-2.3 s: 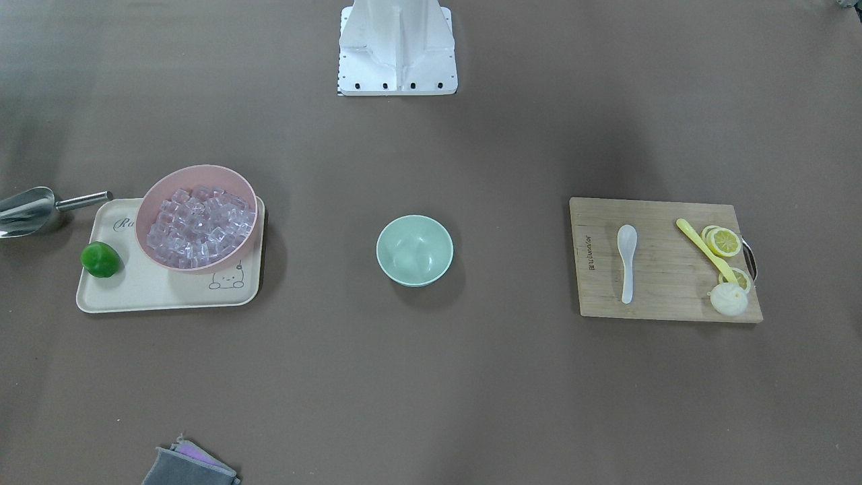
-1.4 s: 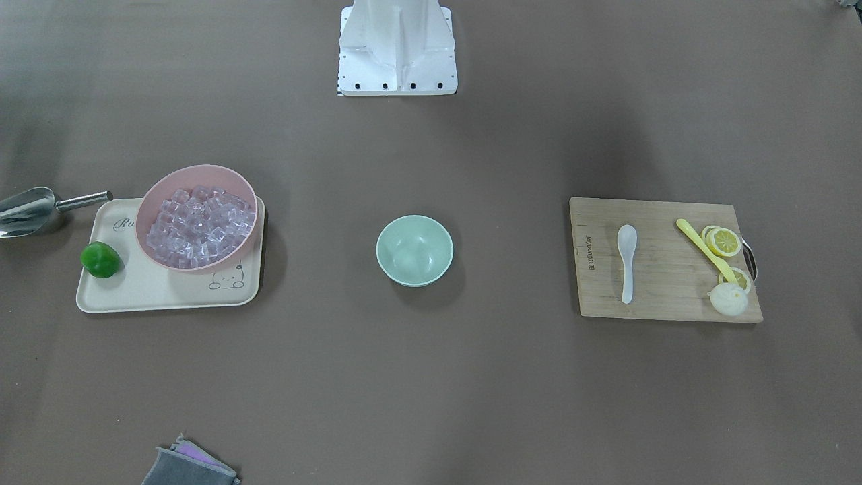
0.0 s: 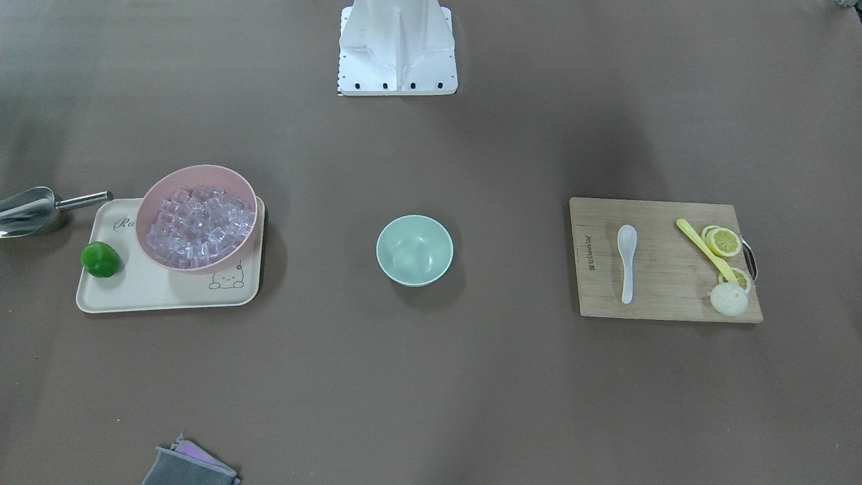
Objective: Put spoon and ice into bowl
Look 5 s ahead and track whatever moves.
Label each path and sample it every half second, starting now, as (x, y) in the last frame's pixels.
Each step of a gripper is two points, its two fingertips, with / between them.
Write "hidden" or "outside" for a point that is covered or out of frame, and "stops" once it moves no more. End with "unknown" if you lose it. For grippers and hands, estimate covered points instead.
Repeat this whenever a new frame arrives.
robot's left gripper: outside outside outside outside (816, 235)/(762, 225) (698, 262)/(647, 256) (641, 265)/(595, 258) (630, 264)/(592, 259) (630, 266)/(593, 260) (636, 271)/(600, 264) (638, 274)/(605, 268)

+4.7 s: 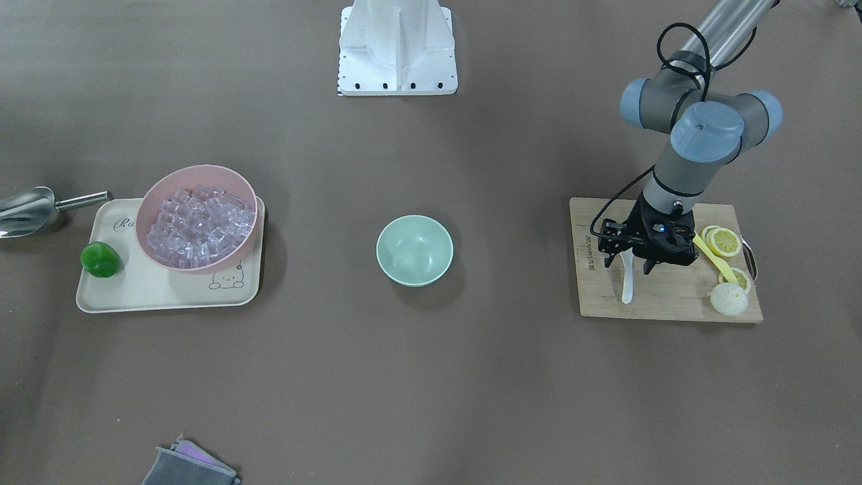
white spoon: (628, 261) (628, 261) (643, 266) (661, 272) (650, 276) (647, 278) (646, 280) (645, 282) (645, 282) (645, 282) (637, 281)
robot's left gripper: (639, 273)/(603, 266) (632, 274)/(609, 270) (635, 275)/(625, 273) (661, 283)/(651, 281) (649, 289)/(639, 287) (643, 293)/(632, 291) stops
robot's right gripper: outside outside outside (42, 199)/outside (151, 205)/(95, 209) (210, 215)/(156, 223) (221, 239)/(167, 250) (225, 250)/(171, 262) (224, 255)/(177, 264) (220, 257)/(181, 264) (212, 259)/(195, 263)

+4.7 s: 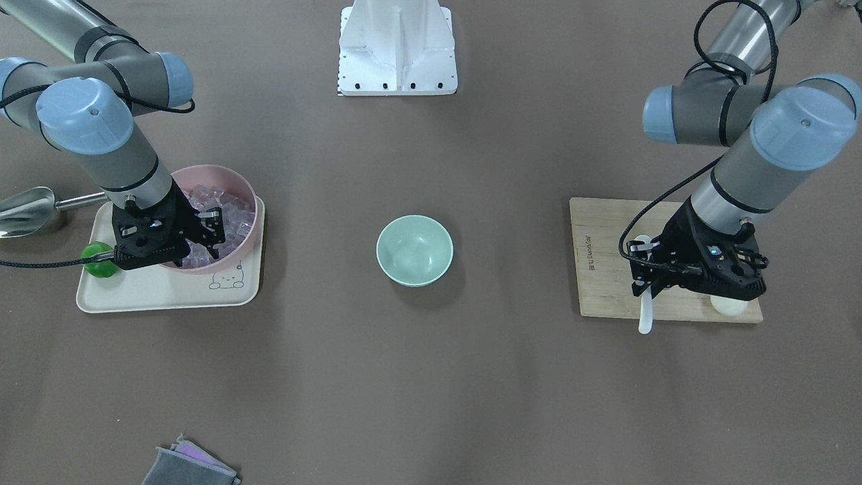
white spoon: (645, 282) (632, 281) (613, 280) (513, 277) (426, 273) (417, 267) stops
clear ice cube: (198, 253) (196, 248) (195, 241) (206, 226) (222, 213) (270, 217) (325, 222) (382, 228) (400, 237) (409, 246) (412, 249)
robot's left gripper: (643, 296)/(633, 294) (643, 295)/(633, 293) (602, 291)/(591, 290) (483, 279)/(473, 278) (424, 282)/(415, 281) (461, 279)/(422, 272) (653, 310)/(598, 290) (699, 316)/(642, 294) (702, 314)/(646, 293) (721, 318)/(665, 296) (763, 306)/(707, 288)
robot's right gripper: (215, 259)/(188, 264) (212, 259)/(196, 262) (208, 234)/(190, 237) (217, 215)/(199, 219) (232, 213)/(214, 216) (274, 212)/(256, 215) (349, 252)/(332, 254) (402, 236)/(387, 238) (420, 225)/(402, 227) (396, 218)/(344, 222) (224, 183)/(162, 190)

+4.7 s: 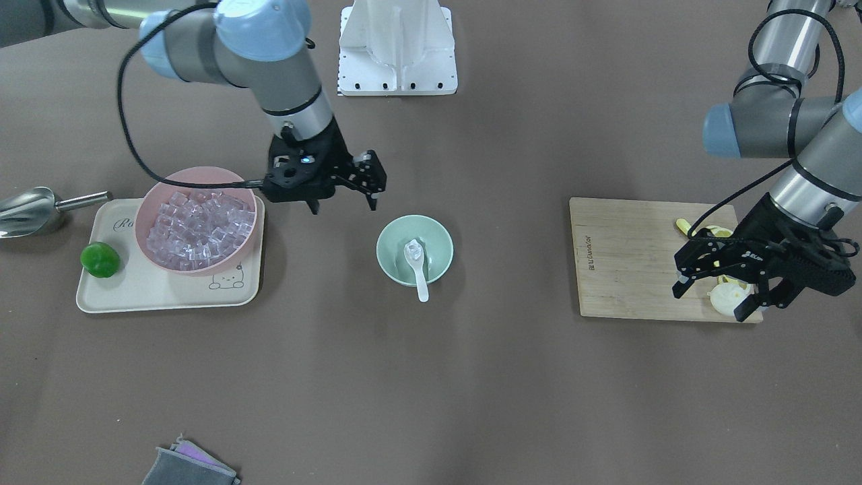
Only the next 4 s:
robot's left gripper: (741, 318)/(684, 296) (778, 298)/(724, 282) outside/(809, 261) outside outside outside stops
robot's right gripper: (337, 207)/(283, 209) (147, 178)/(81, 189) outside outside outside outside stops

